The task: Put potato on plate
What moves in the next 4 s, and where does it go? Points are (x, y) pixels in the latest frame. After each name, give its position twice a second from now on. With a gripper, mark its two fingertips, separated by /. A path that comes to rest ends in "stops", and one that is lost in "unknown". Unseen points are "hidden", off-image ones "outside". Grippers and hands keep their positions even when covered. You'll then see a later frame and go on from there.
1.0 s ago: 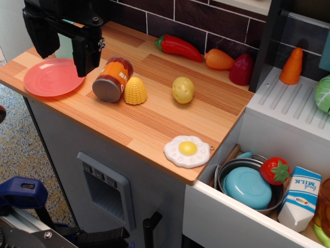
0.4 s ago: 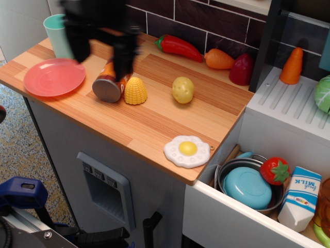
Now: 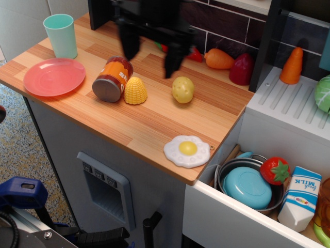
yellow toy potato: (183, 90) (183, 90) (183, 90) (183, 90) (183, 90) (169, 80) (111, 35) (67, 25) (54, 56)
black robot gripper: (130, 59)/(168, 78) (168, 68)/(202, 86) (176, 74)/(208, 91) (172, 77)/(203, 94) (167, 86)/(198, 102) (155, 85)/(179, 96) (97, 41)/(121, 53) (56, 32)/(78, 44) (44, 61)/(65, 72)

